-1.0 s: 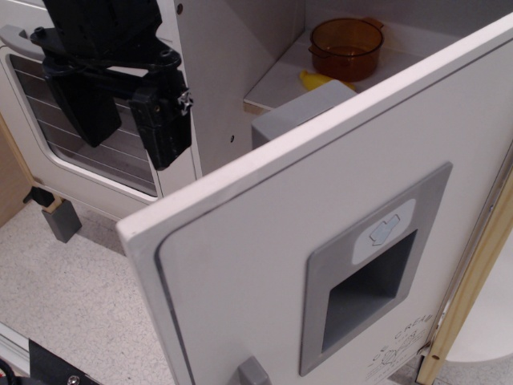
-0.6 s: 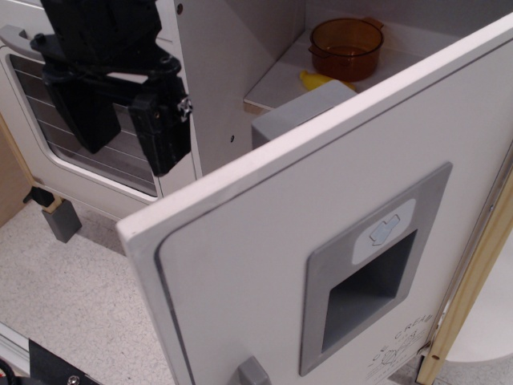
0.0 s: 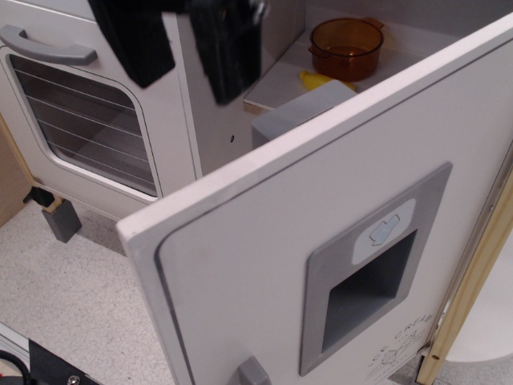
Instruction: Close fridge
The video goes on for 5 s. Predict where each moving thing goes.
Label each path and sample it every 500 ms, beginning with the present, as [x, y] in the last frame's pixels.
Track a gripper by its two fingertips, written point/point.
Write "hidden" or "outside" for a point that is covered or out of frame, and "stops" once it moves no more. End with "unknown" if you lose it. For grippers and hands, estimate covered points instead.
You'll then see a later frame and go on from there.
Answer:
white toy fridge door: [329, 236] [329, 236] [329, 236] [308, 217] [291, 197] [290, 195] [289, 195] [286, 181] [288, 168] [299, 157] [311, 150]
black robot gripper: [144, 87]/[222, 104] [156, 104]/[245, 136] [167, 157]/[258, 220] [145, 94]/[239, 140] [104, 46]/[204, 79] [114, 119]/[224, 168] [127, 222]/[229, 254] [140, 178]/[231, 195] [165, 138]/[249, 145] [183, 99]/[262, 103] [190, 87]/[265, 89]

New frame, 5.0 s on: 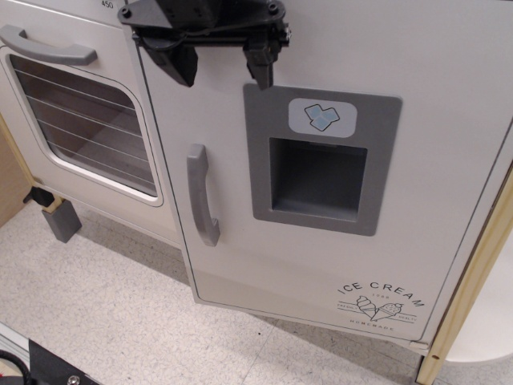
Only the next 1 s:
white toy fridge door: [311, 150] [322, 146] [333, 141]
black robot gripper: [190, 87]/[265, 89] [199, 68]/[273, 66] [208, 49]/[281, 43]

